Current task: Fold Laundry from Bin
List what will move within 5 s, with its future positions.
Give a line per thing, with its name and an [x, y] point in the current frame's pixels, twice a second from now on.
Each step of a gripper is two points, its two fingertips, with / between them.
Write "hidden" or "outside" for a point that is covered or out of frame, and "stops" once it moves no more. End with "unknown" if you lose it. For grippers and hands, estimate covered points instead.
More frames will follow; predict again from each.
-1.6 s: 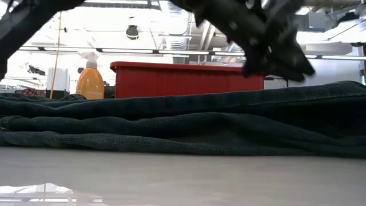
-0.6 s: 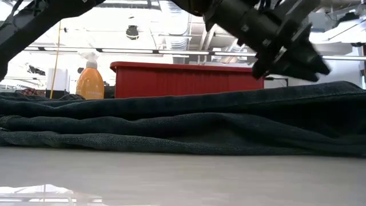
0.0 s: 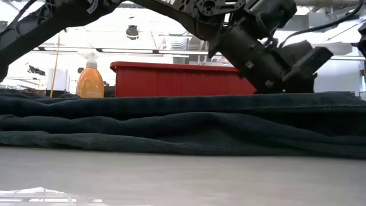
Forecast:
blue jeans: [182, 124] [179, 124] [177, 124] [174, 125] [174, 124] [174, 124] [174, 124] [174, 124] [175, 124] [176, 119] [177, 115]
robot's left gripper: [310, 125]/[321, 123] [287, 131]/[293, 130] [287, 135]/[289, 135] [283, 138]/[283, 138] [278, 139]/[278, 139] [279, 140]/[279, 140] [277, 140]/[277, 140] [277, 140]/[277, 140] [278, 140]/[278, 140] [277, 87]/[277, 87] [249, 36]/[249, 36]
robot's right gripper: outside outside [350, 133]/[351, 133] outside outside [363, 148]/[363, 148] outside [358, 116]/[358, 117] outside [352, 83]/[357, 89] [315, 81]/[332, 104]

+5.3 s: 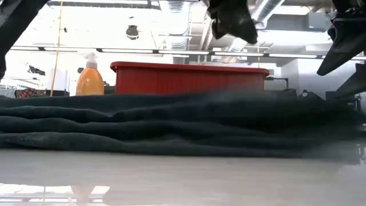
blue jeans: [177, 123] [177, 127] [173, 128] [173, 122] [209, 108] [248, 111] [264, 110] [260, 109] [268, 110] [289, 113] [309, 116]
robot's left gripper: [253, 42]/[254, 39] [222, 55]/[223, 43] [183, 49]/[183, 38] [147, 97]/[149, 86] [182, 96]/[188, 84] [257, 139]/[272, 130] [338, 132]/[360, 123] [215, 54]/[212, 47] [162, 76]/[162, 65] [213, 142]/[219, 139] [291, 136]/[304, 129]
robot's right gripper: [315, 78]/[332, 102] [306, 98]/[327, 119] [286, 117]/[304, 147] [269, 131]/[272, 137] outside outside outside outside outside outside outside

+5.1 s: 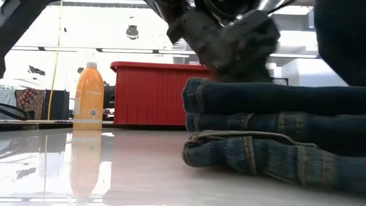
blue jeans: [315, 117] [312, 113] [306, 103] [297, 100] [297, 99] [291, 95] [285, 92] [276, 89] [271, 90] [264, 100] [254, 110]
robot's left gripper: [276, 120]/[284, 112] [195, 110]/[192, 106] [203, 131]/[205, 124] [204, 130]/[208, 123] [207, 128]/[210, 121] [208, 128]/[211, 121] [206, 129]/[211, 120] [180, 90]/[183, 85] [233, 49]/[235, 29] [205, 92]/[204, 77] [169, 133]/[171, 135]
robot's right gripper: outside outside [294, 4]/[293, 8] outside/[251, 23] outside outside [322, 100]/[310, 129] [298, 110]/[294, 135] [264, 78]/[265, 109] [216, 94]/[225, 110] [199, 132]/[214, 145]

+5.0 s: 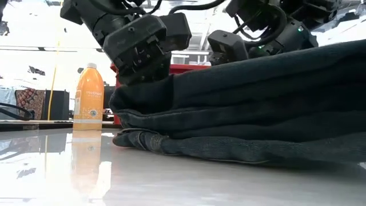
blue jeans: [254, 110] [249, 114] [247, 114] [245, 113] [247, 118] [251, 106] [263, 46] [266, 34] [290, 80] [293, 85] [295, 90]
robot's left gripper: [169, 133]/[171, 135] [170, 113]/[170, 116] [173, 61]/[180, 46] [157, 108]/[172, 90] [162, 145]/[182, 130] [179, 136]/[184, 131] [218, 43]/[220, 35] [218, 29]/[220, 24] [241, 76]/[244, 72] [233, 88]/[237, 85] [235, 85]/[239, 82]
robot's right gripper: [199, 132]/[214, 145] [230, 54]/[244, 77] [314, 59]/[340, 88] [320, 91]/[350, 121] [302, 129]/[335, 155] [299, 136]/[306, 141] [276, 15]/[278, 22] [281, 28]/[283, 31] [314, 72]/[317, 72] [314, 83]/[323, 81] [278, 36]/[289, 45]

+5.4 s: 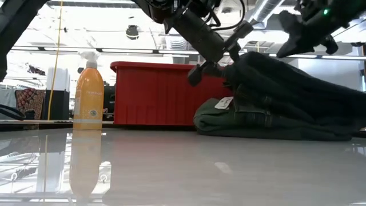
blue jeans: [297, 94] [288, 97] [282, 100] [283, 103] [281, 108] stops
green buttoned garment: [272, 121] [269, 124] [268, 125] [267, 125] [266, 125] [263, 125] stops
robot's left gripper: [239, 78]/[246, 72] [220, 36]/[231, 28] [172, 19]/[182, 15] [208, 32]/[213, 20] [247, 83]/[252, 79] [235, 106]/[243, 103] [249, 47]/[255, 42] [187, 42]/[192, 40] [161, 75]/[167, 73] [154, 85]/[160, 86] [148, 93]/[152, 95]
robot's right gripper: [275, 59]/[276, 59] [242, 85]/[242, 85] [235, 119]/[235, 119] [241, 67]/[242, 67] [276, 85]/[276, 85] [269, 125]/[269, 125] [273, 85]/[273, 86] [259, 37]/[259, 37] [242, 44]/[242, 45] [236, 51]/[236, 52] [234, 50]/[234, 50]

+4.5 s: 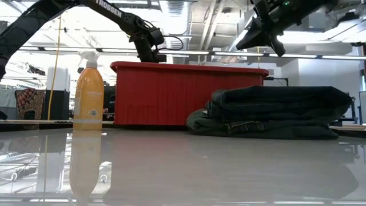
black garment: hidden hidden [168, 73] [179, 23] [112, 43] [101, 73] [89, 90] [82, 88] [83, 86] [154, 69] [209, 76]
robot's left gripper: [154, 85]/[160, 86] [148, 93]/[152, 95] [161, 67]/[162, 67] outside outside outside outside outside outside outside outside
robot's right gripper: [236, 51]/[236, 52] [234, 50]/[234, 50] [240, 34]/[240, 34] [244, 12]/[244, 13] outside outside outside outside/[181, 13] outside/[135, 13] outside outside

